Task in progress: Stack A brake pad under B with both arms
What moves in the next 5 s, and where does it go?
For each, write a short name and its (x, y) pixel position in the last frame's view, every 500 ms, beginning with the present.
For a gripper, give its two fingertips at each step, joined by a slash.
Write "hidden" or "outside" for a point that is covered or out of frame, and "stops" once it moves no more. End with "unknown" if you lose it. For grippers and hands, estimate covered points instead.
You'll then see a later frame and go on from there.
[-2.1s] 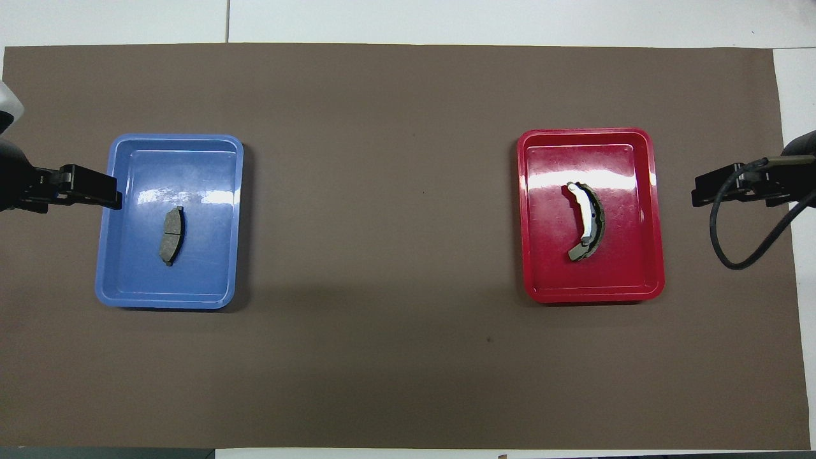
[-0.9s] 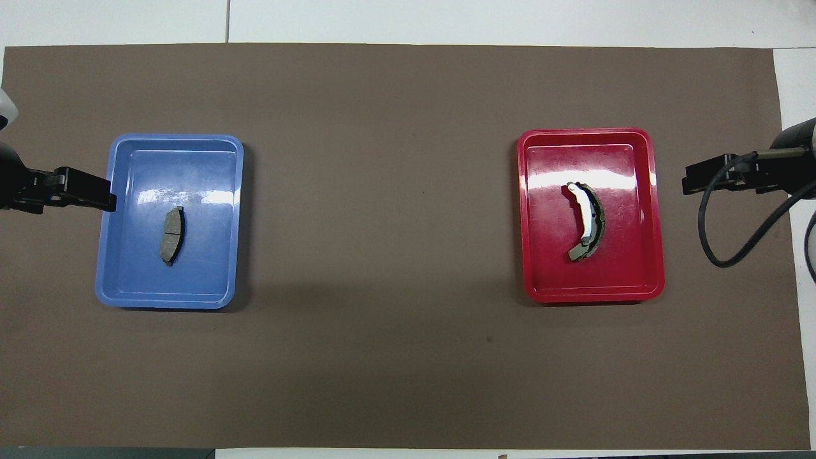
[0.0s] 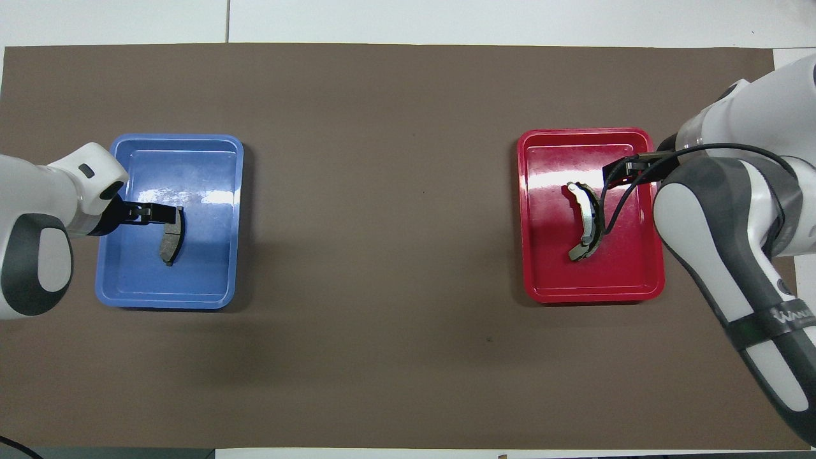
small dark brake pad: (172, 236) (172, 236) (172, 236) (172, 236) (170, 234) (160, 221) (194, 197) (297, 214) hidden hidden hidden
robot's left gripper: (169, 216)/(119, 216) (183, 228)/(138, 227) (191, 235)/(149, 233) (183, 234)/(161, 233) (178, 233)/(159, 232) (163, 222)/(143, 221) (204, 185)/(182, 187) (327, 216)/(304, 220) (396, 235)/(375, 239) (423, 235)/(404, 239) (424, 236)/(405, 239)
robot's right gripper: (663, 181)/(610, 182) (629, 191)/(580, 194) (616, 197)/(570, 200) (610, 203)/(566, 206) (610, 213)/(568, 215) (608, 215)/(570, 217) (609, 216)/(575, 217) (606, 217)/(577, 218) stops

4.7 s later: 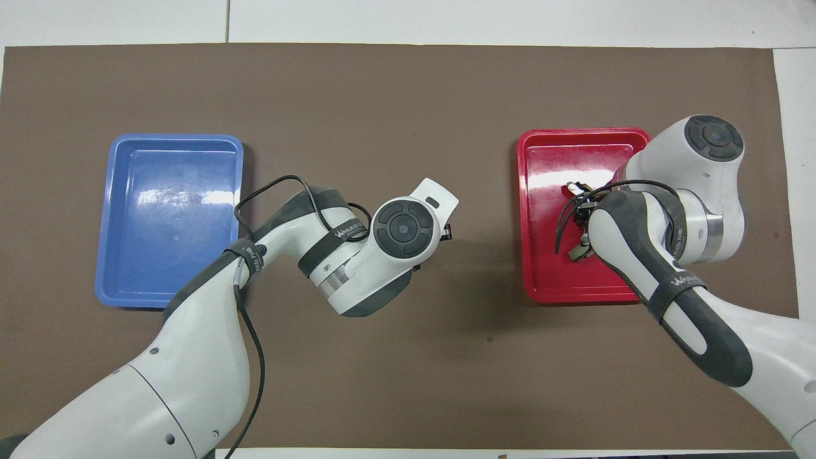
curved brake shoe with silver rib: (585, 221) (585, 221) (591, 216) (597, 208) (594, 202) (546, 198) (468, 202) (443, 207) (422, 214) (416, 230) (417, 234)
robot's left gripper: (423, 235)/(404, 238) (430, 240)/(411, 243) (434, 240)/(416, 243) (438, 228)/(414, 233) (431, 205)/(394, 214) (376, 187)/(326, 196) (248, 170)/(184, 177) (119, 182)/(47, 190) (116, 185)/(44, 192) (122, 188)/(52, 195) (127, 189)/(58, 196)
robot's right gripper: (604, 220)/(579, 221) (601, 220)/(582, 221) (602, 220)/(582, 221) (615, 203)/(593, 205) (613, 201)/(592, 204) (570, 190)/(548, 194) (491, 197)/(469, 202) (448, 194)/(428, 200) (443, 204)/(423, 210) (437, 221)/(418, 227) (438, 225)/(420, 232)

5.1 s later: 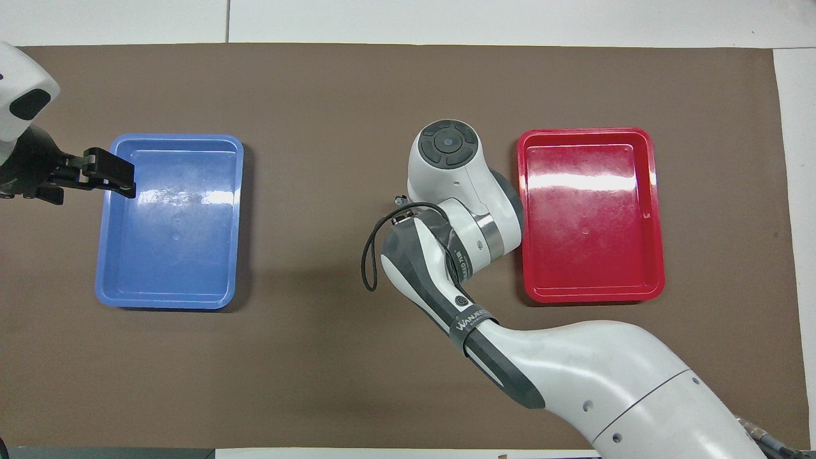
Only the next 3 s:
robot's right gripper: (438, 225)/(420, 232) (442, 231)/(423, 238) (441, 233)/(423, 240) (448, 221)/(406, 236) (529, 179)/(479, 185) (646, 188)/(586, 189) (756, 209)/(687, 206)

